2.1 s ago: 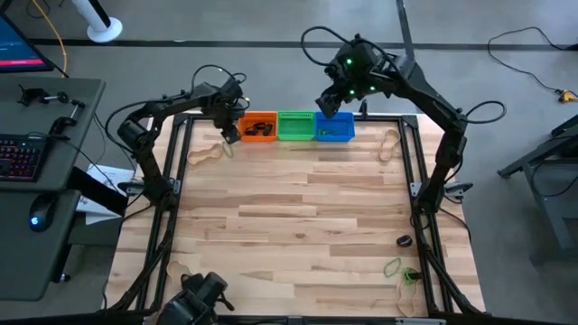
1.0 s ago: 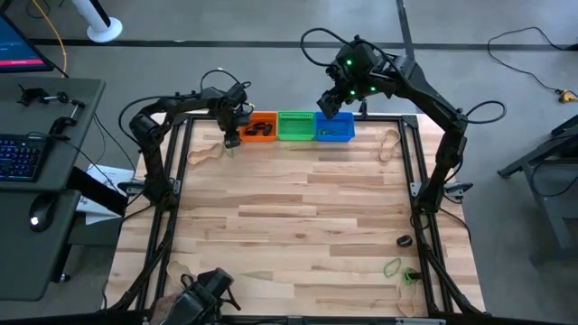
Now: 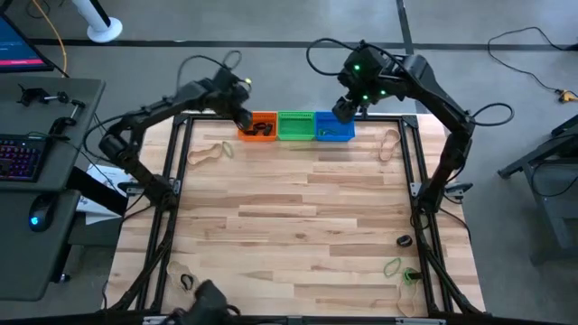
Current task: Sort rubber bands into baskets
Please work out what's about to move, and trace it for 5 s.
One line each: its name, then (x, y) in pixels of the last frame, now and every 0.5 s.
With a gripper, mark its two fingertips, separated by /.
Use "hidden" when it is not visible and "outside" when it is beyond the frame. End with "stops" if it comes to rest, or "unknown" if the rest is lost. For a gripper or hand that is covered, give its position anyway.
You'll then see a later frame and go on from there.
robot's left gripper: (250, 120)/(250, 120) (254, 121)/(256, 123) (255, 125)/(262, 130) (262, 143)/(262, 143) (265, 147)/(265, 147) (264, 146)/(264, 146) (264, 146)/(264, 146) (264, 146)/(264, 146) (266, 133)/(266, 133) (240, 119)/(240, 119) (231, 114)/(231, 114)
robot's right gripper: (337, 109)/(346, 99) (350, 107)/(359, 97) (350, 111)/(359, 101) (382, 190)/(384, 188) (390, 233)/(395, 227) (395, 242)/(399, 228) (401, 246)/(404, 231) (404, 252)/(406, 241) (370, 234)/(370, 234) (279, 146)/(279, 146) (260, 124)/(260, 124)

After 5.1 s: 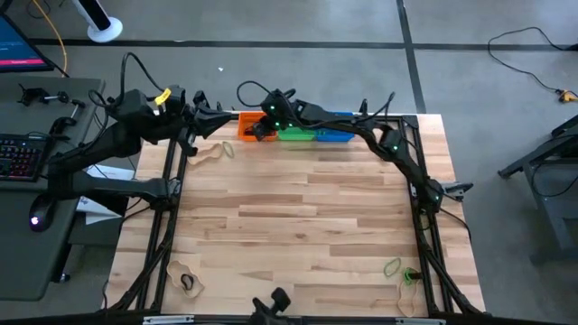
black rubber band: (415, 275) (415, 275) (415, 275) (415, 275) (415, 275) (415, 275) (415, 275) (412, 272) (383, 257) (347, 241) hidden
robot's left gripper: (232, 115)/(232, 115) (233, 116)/(233, 116) (236, 120)/(236, 120) (237, 113)/(237, 113) (244, 106)/(244, 106) (250, 108)/(250, 108) (251, 108)/(251, 108) (251, 109)/(251, 109) (248, 106)/(248, 106) (239, 102)/(239, 102) (243, 116)/(243, 116)
robot's right gripper: (259, 123)/(259, 123) (260, 128)/(269, 123) (292, 168)/(296, 158) (359, 228)/(364, 216) (414, 275)/(417, 261) (416, 283)/(421, 269) (417, 280)/(420, 271) (420, 276)/(420, 275) (401, 261)/(401, 261) (297, 185)/(297, 185) (262, 123)/(262, 123)

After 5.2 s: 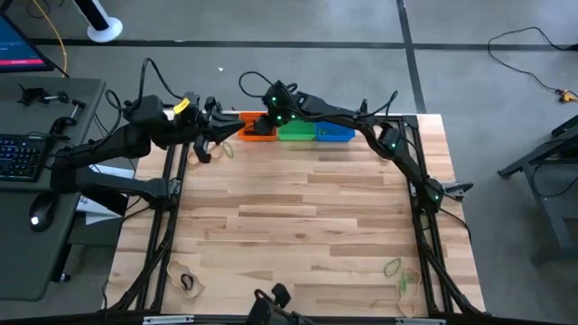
green rubber band: (228, 150) (228, 150) (228, 150) (228, 150) hidden hidden (225, 162) (224, 166) (224, 168) (223, 168) hidden
robot's left gripper: (245, 123)/(245, 123) (247, 125)/(247, 125) (254, 141)/(256, 142) (229, 148)/(238, 150) (228, 155)/(236, 159) (231, 156)/(237, 161) (238, 168)/(240, 171) (248, 187)/(248, 187) (237, 168)/(237, 169) (231, 166)/(232, 174) (230, 169)/(231, 175)
robot's right gripper: (258, 123)/(261, 122) (275, 116)/(283, 109) (310, 118)/(319, 108) (331, 145)/(342, 140) (326, 149)/(337, 144) stops

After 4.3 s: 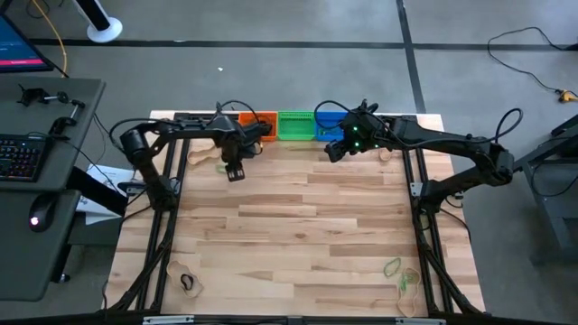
green rubber band: (223, 168) hidden hidden hidden hidden hidden hidden hidden (328, 133) stops
robot's left gripper: (232, 165)/(233, 171) (230, 167)/(231, 175) (234, 173)/(234, 173) (278, 146)/(278, 146) (319, 130)/(319, 130) (329, 121)/(329, 121) (323, 117)/(329, 123) (293, 137)/(295, 140) (281, 161)/(281, 161) (281, 148)/(281, 148) (280, 150)/(280, 150)
robot's right gripper: (325, 150)/(335, 145) (325, 149)/(335, 145) (325, 149)/(335, 144) (318, 144)/(326, 138) (332, 116)/(339, 112) (331, 116)/(338, 112) (331, 116)/(338, 112) (338, 163)/(346, 157) (383, 259)/(391, 253) (392, 266)/(400, 262) (393, 263)/(402, 259)

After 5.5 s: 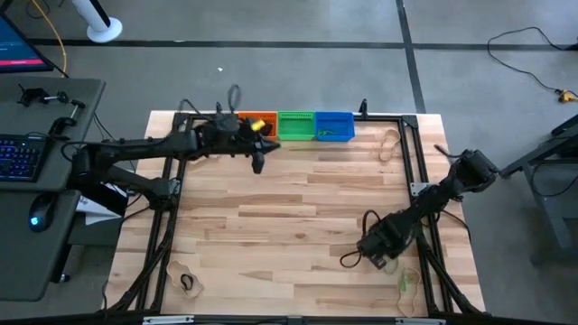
green rubber band: (391, 265) (390, 262) (390, 262) (390, 262) (390, 262) (389, 262) (387, 263) hidden hidden (332, 125) (332, 125)
robot's left gripper: (280, 145)/(280, 145) (265, 121)/(265, 121) (265, 128)/(265, 128) stops
robot's right gripper: (395, 256)/(395, 256) (355, 217)/(355, 217) (383, 253)/(386, 251) (379, 260)/(393, 257) (383, 255)/(397, 253) (385, 260)/(395, 259) (356, 237)/(356, 237) (338, 132)/(338, 132) (334, 120)/(334, 120) (328, 131)/(335, 130) (366, 232)/(376, 227)

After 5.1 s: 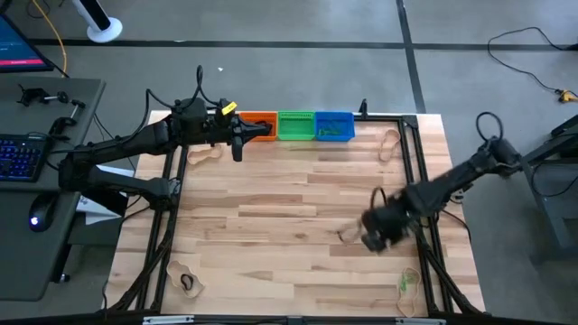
twisted green rubber band: (406, 282) (406, 282) (406, 282) (406, 282) (386, 279) (357, 272) hidden (331, 127) (329, 127) stops
robot's left gripper: (266, 129)/(266, 129) (265, 130)/(265, 130) (265, 130)/(265, 130) (265, 130)/(265, 130) (265, 131)/(265, 131) (265, 131)/(265, 131) (266, 136)/(266, 136) (266, 142)/(266, 142) (264, 136)/(264, 136) (221, 147)/(221, 147) (218, 156)/(219, 156)
robot's right gripper: (377, 251)/(388, 246) (402, 279)/(416, 277) (397, 280)/(411, 279) (402, 280)/(409, 279) (399, 290)/(400, 290) (328, 224)/(328, 224) (339, 115)/(339, 115) (332, 119)/(333, 119) (329, 124)/(338, 122) (327, 128)/(336, 125) (322, 136)/(331, 131)

